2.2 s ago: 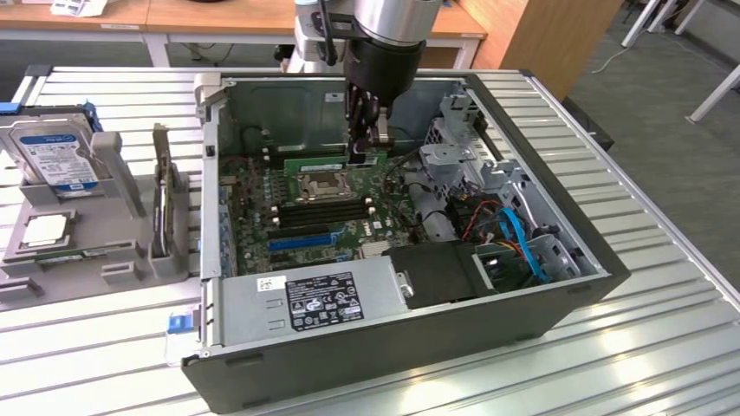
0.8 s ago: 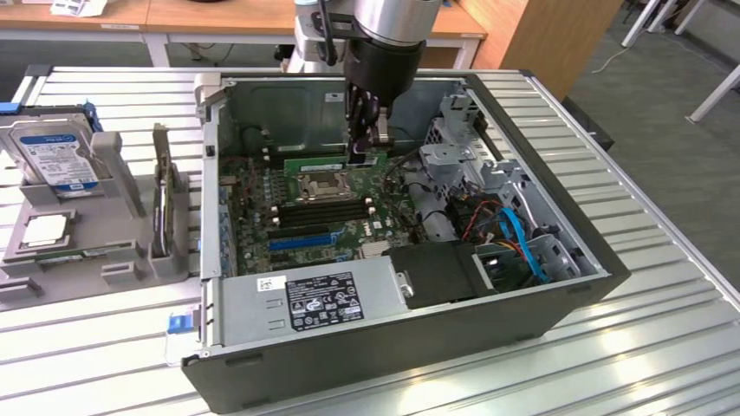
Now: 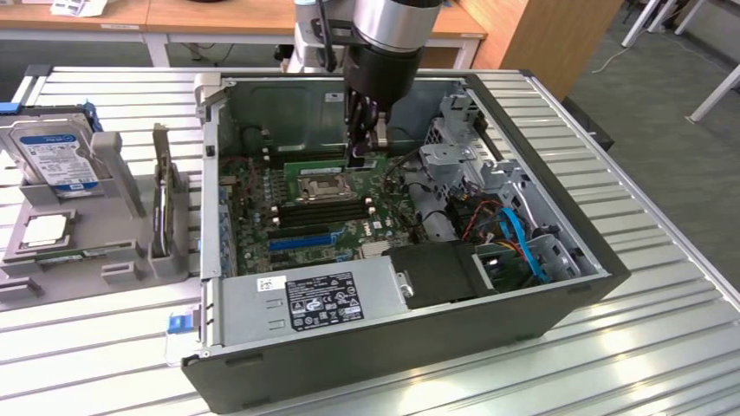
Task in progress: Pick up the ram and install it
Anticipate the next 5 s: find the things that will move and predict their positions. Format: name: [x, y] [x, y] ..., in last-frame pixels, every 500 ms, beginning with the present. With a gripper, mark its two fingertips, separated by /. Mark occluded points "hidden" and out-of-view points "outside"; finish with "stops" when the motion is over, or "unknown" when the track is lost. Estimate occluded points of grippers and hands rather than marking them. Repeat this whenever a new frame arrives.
green RAM stick: [335, 169] [334, 172] [334, 175] [334, 176] [334, 176] [334, 178] [334, 181] [333, 184] [332, 187] [331, 191] [331, 194]
black robot gripper: [356, 166]/[356, 161] [355, 170]/[355, 165] [354, 173]/[354, 167] [354, 173]/[354, 168] [354, 174]/[354, 168] [354, 175]/[354, 170] [353, 178]/[353, 172] [352, 182]/[352, 176] [351, 185]/[351, 179] [351, 188]/[351, 183] [349, 191]/[349, 185]

